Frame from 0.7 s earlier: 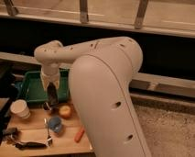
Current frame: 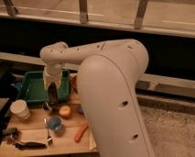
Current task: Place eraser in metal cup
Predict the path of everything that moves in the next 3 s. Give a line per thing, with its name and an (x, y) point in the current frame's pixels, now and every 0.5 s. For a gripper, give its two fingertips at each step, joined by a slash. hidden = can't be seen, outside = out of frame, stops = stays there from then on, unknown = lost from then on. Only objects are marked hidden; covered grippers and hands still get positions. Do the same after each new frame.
dark eraser: (53, 93) (49, 95) (48, 97) (48, 99) (48, 100) (47, 101) (47, 102)
robot's right gripper: (54, 87)/(55, 87) (49, 89)/(51, 89) (48, 90)/(49, 90) (48, 92)/(49, 92) (47, 94)/(51, 94) (41, 96)/(57, 94) (40, 97)/(57, 95)

